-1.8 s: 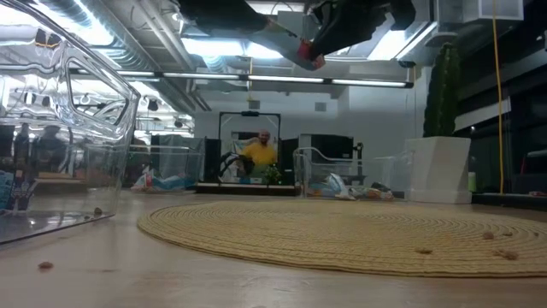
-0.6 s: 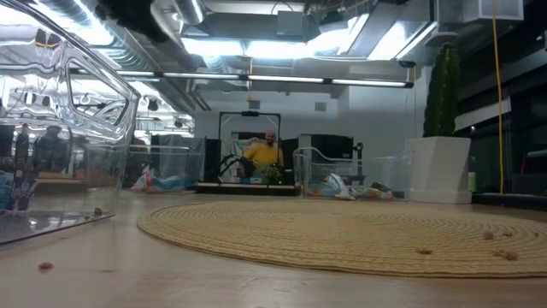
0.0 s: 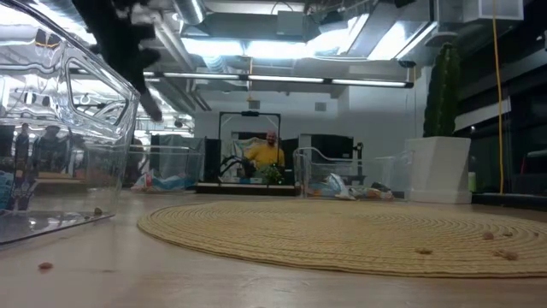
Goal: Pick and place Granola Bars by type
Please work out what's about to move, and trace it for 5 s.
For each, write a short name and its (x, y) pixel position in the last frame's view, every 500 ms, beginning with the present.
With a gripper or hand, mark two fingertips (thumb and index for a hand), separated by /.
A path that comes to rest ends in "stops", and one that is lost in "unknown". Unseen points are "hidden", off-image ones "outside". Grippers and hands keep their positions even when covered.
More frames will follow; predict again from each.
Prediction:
granola bar in grey and red wrapper: (149, 103) (140, 132) (141, 137) (134, 165) (129, 181) stops
robot's left gripper: (140, 85)/(141, 85) (136, 120)/(136, 120) (137, 121)/(138, 121) (135, 123)/(141, 124) (164, 65)/(166, 54) (155, 66)/(149, 52) (129, 17)/(114, 1) (125, 44)/(109, 31) (131, 82)/(120, 73) (122, 85)/(109, 73) (124, 87)/(111, 76)
robot's right gripper: (406, 2)/(398, 5) (409, 34)/(400, 34) (405, 30)/(396, 30) (405, 30)/(396, 30) (394, 33)/(391, 32) (398, 58)/(394, 57) (401, 35)/(394, 36) (399, 8)/(391, 9) outside outside (460, 63)/(444, 64)

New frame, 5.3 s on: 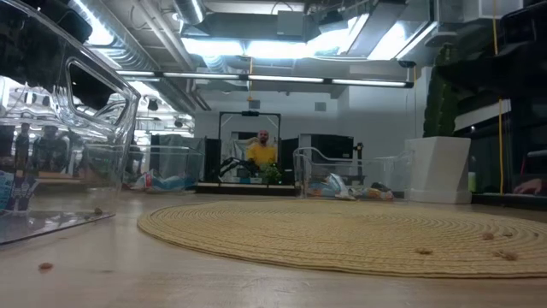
robot's left gripper: (124, 86)/(111, 77) (129, 72)/(114, 64) (135, 66)/(121, 61) stops

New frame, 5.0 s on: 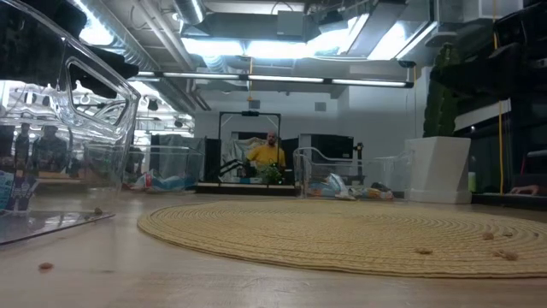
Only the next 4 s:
human hand: (527, 194)/(511, 192) (530, 194)/(515, 192) (531, 194)/(516, 192) (528, 187)/(518, 179) outside outside outside outside outside

